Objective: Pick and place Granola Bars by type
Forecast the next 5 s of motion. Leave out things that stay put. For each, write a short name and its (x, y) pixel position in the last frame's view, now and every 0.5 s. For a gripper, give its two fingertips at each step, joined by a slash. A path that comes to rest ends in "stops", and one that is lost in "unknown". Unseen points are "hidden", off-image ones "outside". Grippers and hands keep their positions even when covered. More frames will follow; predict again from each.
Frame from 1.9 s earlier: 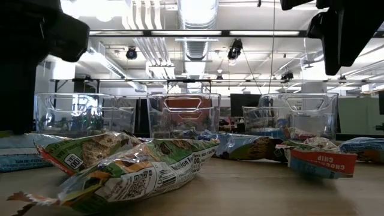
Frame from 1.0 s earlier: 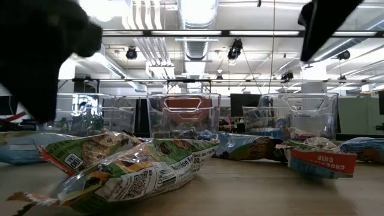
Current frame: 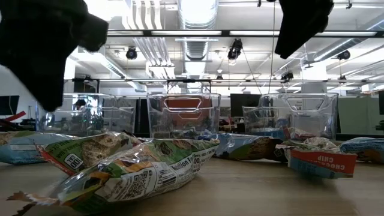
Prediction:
light blue granola bar: (40, 148) (45, 128) (50, 108) (95, 48) (97, 68) (101, 96) (100, 123) (99, 134) stops
robot's left gripper: (53, 108)/(57, 104) (41, 154)/(46, 155) (49, 133)/(49, 133) (102, 43)/(102, 42) (103, 72)/(103, 72) (99, 109)/(100, 109) (104, 93)/(110, 91) (129, 35)/(131, 28) (136, 77)/(132, 75) (140, 103)/(135, 104) (144, 119)/(135, 123)
robot's right gripper: (278, 54)/(283, 58) (273, 56)/(278, 60) (274, 57)/(279, 61) (274, 58)/(279, 62) (273, 58)/(280, 62) (272, 60)/(281, 65) (274, 60)/(283, 65) (281, 62)/(286, 67) (277, 62)/(282, 68) (288, 59)/(292, 67) (288, 60)/(293, 68)

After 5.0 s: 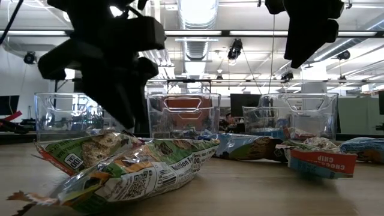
blue and orange granola bar: (144, 146) (144, 146) (141, 136) (131, 85) (88, 68) (78, 134) (85, 137) stops
blue and brown granola bar: (243, 147) (243, 147) (243, 147) (243, 147) (243, 147) (243, 147) (243, 147) (243, 147) (241, 148) (196, 59) (188, 133)
robot's left gripper: (144, 119)/(135, 123) (146, 130)/(133, 135) (134, 149)/(122, 153) (126, 84)/(125, 83) (85, 69)/(87, 69) (82, 100)/(88, 99) (106, 58)/(113, 53) (95, 55)/(102, 51) (90, 65)/(95, 63) (73, 75)/(79, 73) (78, 85)/(84, 79)
robot's right gripper: (288, 60)/(293, 68) (291, 67)/(297, 74) (292, 67)/(298, 74) (284, 64)/(291, 71) (273, 60)/(281, 68) (260, 60)/(271, 72) (247, 82)/(258, 97) (238, 138)/(256, 146) (224, 153)/(237, 155) (190, 64)/(193, 66) (188, 88)/(194, 92)

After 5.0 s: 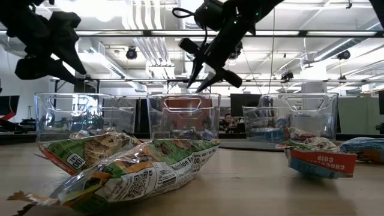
robot's left gripper: (78, 85)/(84, 79) (89, 75)/(94, 67) (16, 54)/outside outside outside outside outside outside outside outside (109, 77)/(106, 78)
robot's right gripper: (188, 88)/(194, 92) (213, 72)/(225, 79) (253, 63)/(271, 73) (257, 67)/(279, 80) (258, 66)/(279, 79) (259, 66)/(280, 80) (289, 70)/(308, 83) (288, 70)/(307, 83) (284, 71)/(303, 83) (244, 55)/(264, 73) (158, 16)/(177, 41)

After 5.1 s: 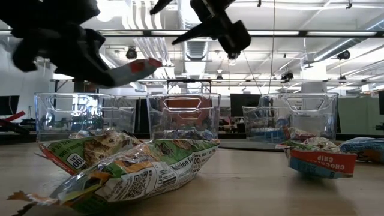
blue and red granola bar: (125, 74) (140, 58) (146, 48) (149, 50) (171, 52) (245, 57) (283, 85) (280, 107) (278, 121) (276, 134) (276, 134)
robot's left gripper: (116, 79)/(114, 80) (130, 64)/(129, 65) (136, 53)/(136, 53) (140, 51)/(140, 51) (114, 78)/(113, 79) (90, 97)/(88, 98) (93, 94)/(91, 92) (97, 108)/(94, 104) (94, 131)/(90, 129) (94, 141)/(96, 133) (86, 119)/(94, 112)
robot's right gripper: (155, 16)/(172, 41) (153, 30)/(171, 54) (155, 35)/(171, 56) (159, 40)/(168, 52) (164, 42)/(168, 47) (262, 51)/(266, 52) (288, 78)/(292, 77) (279, 88)/(290, 86) (281, 82)/(300, 83) (258, 85)/(283, 95) (268, 98)/(283, 105)

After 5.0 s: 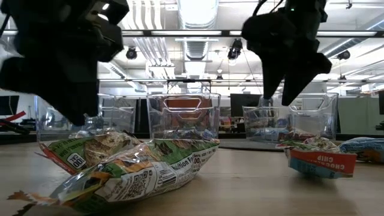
green and red granola bar: (92, 152) (92, 152) (98, 152) (98, 152) (98, 153) (91, 154) (79, 155) (122, 80) (150, 65) (174, 66) (197, 67)
robot's left gripper: (86, 119)/(94, 112) (76, 132)/(90, 126) (92, 128)/(109, 123) (97, 132)/(127, 121) (85, 147)/(122, 136) (75, 168)/(111, 159) (86, 158)/(97, 156) (126, 73)/(129, 69) (175, 76)/(177, 75) (198, 73)/(201, 72) (198, 73)/(201, 71)
robot's right gripper: (268, 98)/(283, 105) (279, 110)/(288, 113) (277, 110)/(284, 113) (277, 110)/(283, 113) (285, 122)/(291, 123) (285, 123)/(291, 124) (263, 101)/(268, 115) (207, 29)/(212, 63) (208, 29)/(212, 63) (211, 33)/(215, 64) (217, 46)/(220, 67)

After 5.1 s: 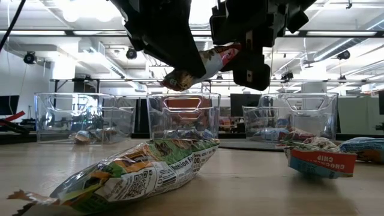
green and red granola bar: (202, 67) (203, 66) (202, 68) (208, 72) (249, 67) (290, 84) (280, 109) (283, 118) (286, 127) (288, 134) (288, 134)
robot's left gripper: (198, 73)/(201, 71) (199, 72)/(202, 70) (200, 71)/(203, 69) (145, 95)/(152, 94) (35, 125)/(46, 121) (32, 130)/(40, 129) (32, 131)/(41, 129) (33, 131)/(43, 128) (42, 144)/(42, 138) (48, 137)/(54, 118) (25, 126)/(36, 96)
robot's right gripper: (217, 47)/(219, 66) (214, 48)/(217, 69) (213, 56)/(215, 64) (212, 65)/(213, 70) (257, 54)/(259, 55) (289, 77)/(292, 77) (280, 95)/(287, 95) (277, 86)/(288, 91) (302, 57)/(310, 79) (263, 65)/(276, 98) (227, 93)/(245, 133)

